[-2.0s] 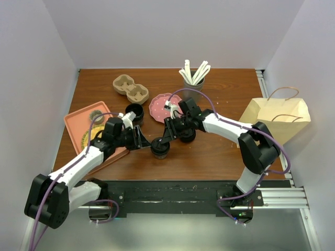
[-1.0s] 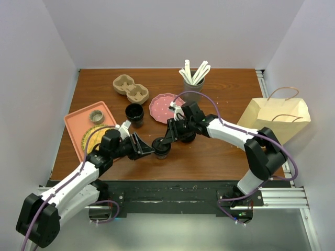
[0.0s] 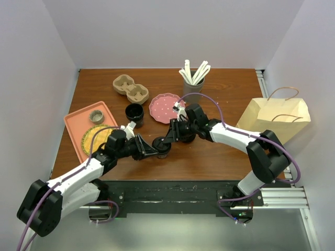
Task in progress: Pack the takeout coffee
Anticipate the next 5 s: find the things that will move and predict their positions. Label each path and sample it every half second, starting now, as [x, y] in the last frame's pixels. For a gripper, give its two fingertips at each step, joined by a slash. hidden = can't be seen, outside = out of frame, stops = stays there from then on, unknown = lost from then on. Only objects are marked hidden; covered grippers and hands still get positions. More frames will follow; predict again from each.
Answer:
robot's left gripper: [155, 153]/[157, 151] [155, 153]/[157, 152] [155, 151]/[156, 150] [153, 152]/[154, 151] [150, 154]/[153, 152] [147, 156]/[152, 152] [144, 150]/[151, 147] [143, 138]/[151, 136] [146, 139]/[152, 139] [146, 144]/[151, 143] [147, 149]/[152, 147]
robot's right gripper: [164, 143]/[168, 142] [164, 143]/[168, 143] [166, 143]/[170, 143] [162, 141]/[165, 140] [160, 143]/[166, 141] [159, 143]/[166, 140] [159, 141]/[167, 137] [161, 135]/[171, 134] [166, 139]/[177, 144] [161, 142]/[171, 148] [162, 143]/[172, 148]

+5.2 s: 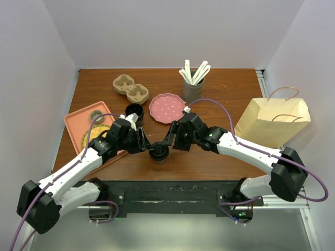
robot's right gripper: [162, 144]/[173, 147] [163, 154]/[172, 155] [163, 155]/[168, 156] [164, 155]/[168, 156] [165, 153]/[172, 153] [168, 145]/[176, 146] [165, 149]/[171, 149] [166, 148]/[170, 148] [166, 149]/[169, 149] [165, 147]/[170, 147] [167, 146]/[174, 147]

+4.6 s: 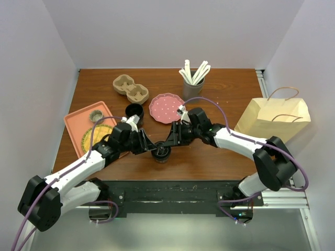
black coffee lid: [161, 150] [161, 150] [161, 150] [159, 149] [157, 149] [156, 150] [161, 150] [167, 147] [177, 135] [188, 131] [189, 131]
dark translucent coffee cup: [161, 152] [161, 152] [161, 152] [159, 151] [157, 150] [156, 148] [161, 138] [166, 131] [169, 131] stops
robot's left gripper: [150, 149]/[155, 148] [151, 149]/[155, 148] [151, 150]/[155, 148] [148, 150]/[154, 148] [144, 150]/[153, 149] [140, 140]/[147, 139] [144, 140]/[150, 140] [142, 137]/[149, 137] [153, 111]/[161, 109] [162, 112]/[169, 105] [162, 125]/[169, 118]
robot's right gripper: [164, 146]/[170, 146] [168, 148]/[175, 149] [166, 152]/[171, 154] [165, 150]/[168, 150] [164, 150]/[167, 150] [163, 151]/[166, 151] [169, 154]/[172, 154] [172, 151]/[175, 150] [184, 141]/[188, 140] [195, 139]/[199, 139] [197, 138]/[201, 138]

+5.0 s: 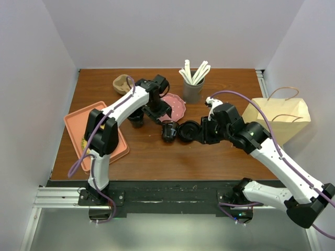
black coffee lid: [189, 131] [190, 131] [191, 131] [192, 131] [191, 128] [189, 123] [187, 123] [182, 133] [181, 134] [175, 142] [171, 148]
dark translucent coffee cup: [170, 131] [170, 131] [170, 135] [171, 138] [169, 135] [167, 131] [173, 138] [173, 147] stops
stack of black cups: [135, 115] [135, 115] [136, 116] [137, 117] [137, 124] [138, 131] [140, 149] [138, 151] stops
robot's left gripper: [162, 125]/[169, 118] [161, 127]/[169, 119] [162, 126]/[168, 121] [165, 127]/[165, 127] [165, 122]/[165, 122] [162, 120]/[162, 120] [168, 127]/[168, 127] [168, 137]/[168, 137] [166, 138]/[167, 138] [163, 129]/[167, 129] [160, 129]/[164, 129]
robot's right gripper: [197, 138]/[201, 138] [199, 139]/[203, 138] [199, 139]/[203, 138] [199, 139]/[203, 138] [197, 137]/[201, 137] [194, 133]/[198, 133] [192, 132]/[196, 132] [187, 142]/[190, 142] [186, 143]/[190, 143] [181, 152]/[184, 152] [176, 155]/[180, 155]

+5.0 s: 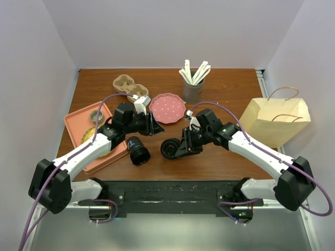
black coffee lid: [171, 149] [172, 148] [172, 146] [160, 157] [152, 170] [150, 175] [150, 176] [152, 175] [161, 168] [172, 161] [181, 151]
robot's left gripper: [159, 129]/[163, 129] [158, 129]/[162, 130] [158, 129]/[162, 130] [159, 130]/[163, 131] [150, 132]/[155, 131] [150, 150]/[155, 151] [155, 171]/[161, 173] [159, 176]/[164, 178] [170, 170]/[170, 170] [180, 158]/[180, 158] [181, 153]/[181, 153]
robot's right gripper: [176, 155]/[180, 156] [177, 155]/[181, 156] [177, 152]/[181, 153] [179, 150]/[183, 152] [182, 138]/[188, 139] [190, 136]/[195, 136] [198, 133]/[205, 133] [201, 131]/[208, 132] [193, 132]/[201, 129] [186, 148]/[187, 131] [186, 139]/[189, 129]

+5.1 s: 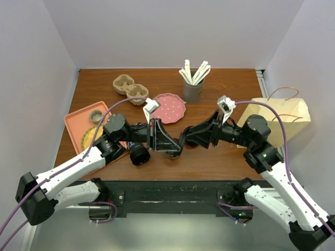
black coffee lid: [181, 144] [179, 132] [178, 131] [177, 131] [177, 132] [179, 128] [182, 124] [183, 123] [178, 140] [175, 142] [174, 144]
robot's left gripper: [180, 147]/[180, 147] [179, 135]/[179, 135] [177, 134]/[177, 134] [176, 134]/[176, 134] [175, 135]/[175, 135] [176, 134]/[176, 134] [166, 121]/[170, 125] [144, 120]/[152, 120] [150, 135]/[157, 135] [151, 139]/[157, 139] [152, 141]/[158, 141]
robot's right gripper: [187, 136]/[189, 129] [188, 135]/[190, 132] [187, 131]/[189, 128] [182, 128]/[184, 126] [181, 128]/[182, 126] [180, 128]/[180, 128] [188, 117]/[188, 117] [195, 124]/[195, 124] [185, 139]/[185, 139] [183, 139]/[183, 139] [180, 140]/[180, 140]

